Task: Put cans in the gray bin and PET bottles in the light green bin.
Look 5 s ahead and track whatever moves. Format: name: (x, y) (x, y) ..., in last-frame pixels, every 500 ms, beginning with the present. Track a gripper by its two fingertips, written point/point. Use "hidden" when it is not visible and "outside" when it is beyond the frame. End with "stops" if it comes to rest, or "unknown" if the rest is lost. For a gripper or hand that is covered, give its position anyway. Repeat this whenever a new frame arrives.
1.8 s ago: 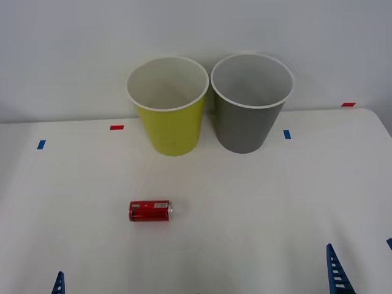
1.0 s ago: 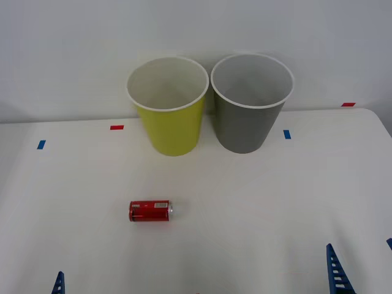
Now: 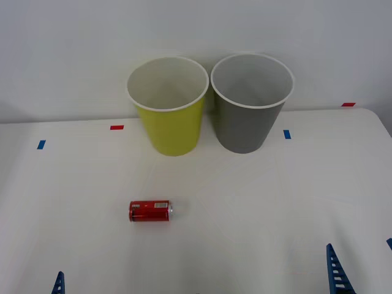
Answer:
robot's left gripper: (58, 275)/outside (58, 275)/outside (58, 275)/outside (61, 282)/(2, 279) (99, 273)/(53, 249) (105, 262)/(65, 233) (103, 247)/(69, 214) (105, 245)/(80, 207) (99, 242)/(78, 201) (92, 247)/(86, 200) (92, 252)/(95, 202)

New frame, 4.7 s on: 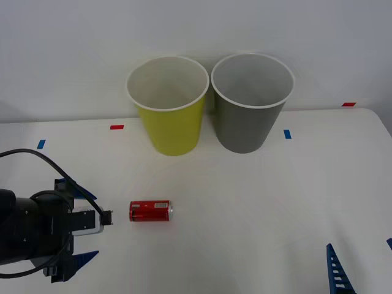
robot's left gripper: (94, 249)/(93, 201) (95, 250)/(99, 201) (103, 241)/(111, 193) (121, 232)/(130, 186) (134, 233)/(141, 187) (146, 228)/(152, 185) (160, 230)/(163, 188) (162, 233)/(163, 194) (159, 234)/(160, 195) stops

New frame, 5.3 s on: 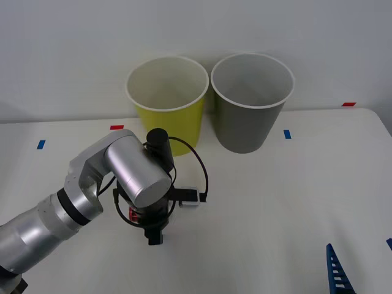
red soda can: (151, 211) (150, 211) (150, 212) (152, 211) (157, 206) (163, 198) (168, 168) (155, 128) (113, 67) (95, 39) (100, 28)
robot's left gripper: (162, 236)/(162, 198) (160, 228)/(161, 206) (161, 218)/(161, 215) (163, 213)/(163, 209) (166, 207)/(166, 205) (172, 199)/(171, 197) (177, 162)/(175, 160) (174, 123)/(172, 122) (133, 57)/(131, 55) (111, 24)/(109, 23) (111, 9)/(109, 8)

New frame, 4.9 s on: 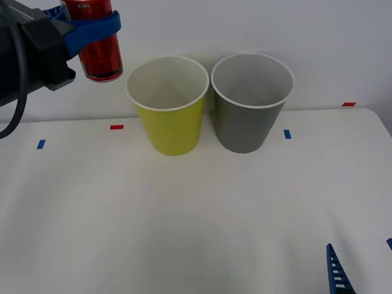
red soda can: (93, 30) (141, 11) (188, 0) (221, 0) (243, 2) (257, 8) (265, 16) (267, 23) (268, 22) hidden hidden
robot's left gripper: (111, 15)/(108, 14) outside outside outside outside outside (280, 3)/(278, 2) (277, 8)/(275, 8) (288, 12)/(266, 4) (305, 15)/outside (317, 8)/outside

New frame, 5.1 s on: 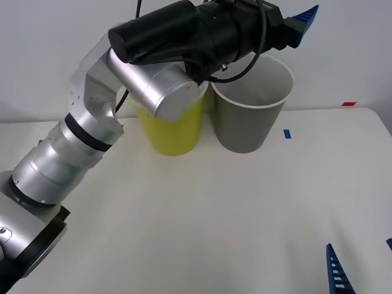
robot's left gripper: (313, 10)/outside (246, 19)/outside (183, 32)/(136, 14) (124, 58)/(76, 44) (86, 101)/(37, 90) (72, 150)/(25, 144) (68, 198)/(15, 192) (56, 230)/outside (60, 260)/(3, 260) (59, 266)/(2, 266) (59, 266)/(2, 266)

